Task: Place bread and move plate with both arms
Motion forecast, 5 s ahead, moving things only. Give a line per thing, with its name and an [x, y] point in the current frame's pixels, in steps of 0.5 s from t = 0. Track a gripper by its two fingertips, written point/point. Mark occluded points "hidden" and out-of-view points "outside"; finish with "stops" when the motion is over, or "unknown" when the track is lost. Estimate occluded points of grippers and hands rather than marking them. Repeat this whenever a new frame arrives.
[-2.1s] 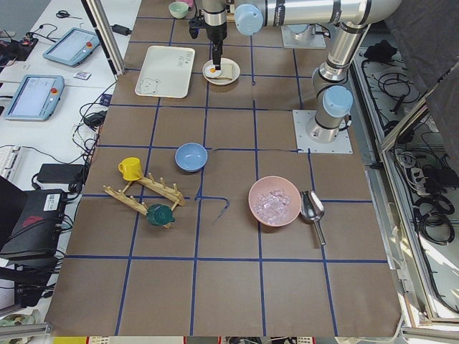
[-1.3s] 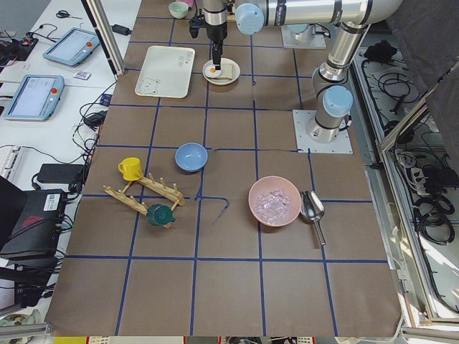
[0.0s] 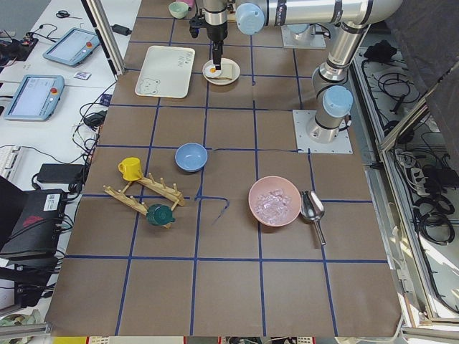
brown-crusted bread slice: [230, 12] [230, 12] [229, 10] hidden hidden [222, 57] [223, 59] [223, 62] [224, 64] [223, 67] [223, 69]
right robot gripper: [230, 15]/[230, 9] [230, 14]/[230, 8] [229, 11]/[229, 6] outside outside [222, 57]/[222, 52] [222, 59]/[222, 54] [222, 61]/[222, 56] [222, 63]/[222, 58] [223, 65]/[223, 60] outside

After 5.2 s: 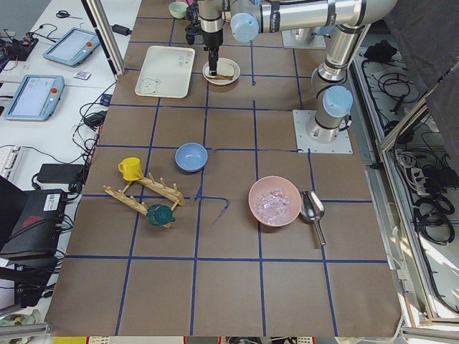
round cream plate: [221, 72] [221, 72] [221, 72] [221, 72] [221, 72] [221, 72] [217, 68] [212, 62] [197, 59] [179, 56] [169, 57]
brown-crusted bread slice: [222, 70] [222, 70] [222, 70] [222, 70] [222, 70] [222, 70] [218, 66] [212, 60] [198, 57] [180, 54] [170, 55]
left robot gripper: [213, 76]/[213, 71] [213, 80]/[213, 75] [213, 84]/[213, 78] [214, 89]/[214, 82] [216, 89]/[216, 82] [217, 89]/[217, 83] [215, 84]/[215, 79] [210, 76]/[210, 73] [195, 73]/[195, 70] [177, 71]/[177, 68] [167, 71]/[167, 68]

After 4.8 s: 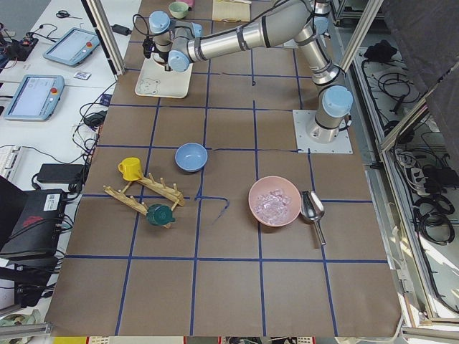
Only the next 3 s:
round cream plate: [170, 55] [169, 59] [167, 63] [166, 66] stops
brown-crusted bread slice: [171, 53] [170, 57] [168, 61] [167, 64] stops
left robot gripper: [168, 70]/[168, 67] [167, 73]/[167, 69] [166, 75]/[166, 72] [165, 77]/[165, 74] [175, 73]/[175, 68] [191, 69]/[191, 64] [201, 67]/[201, 62]

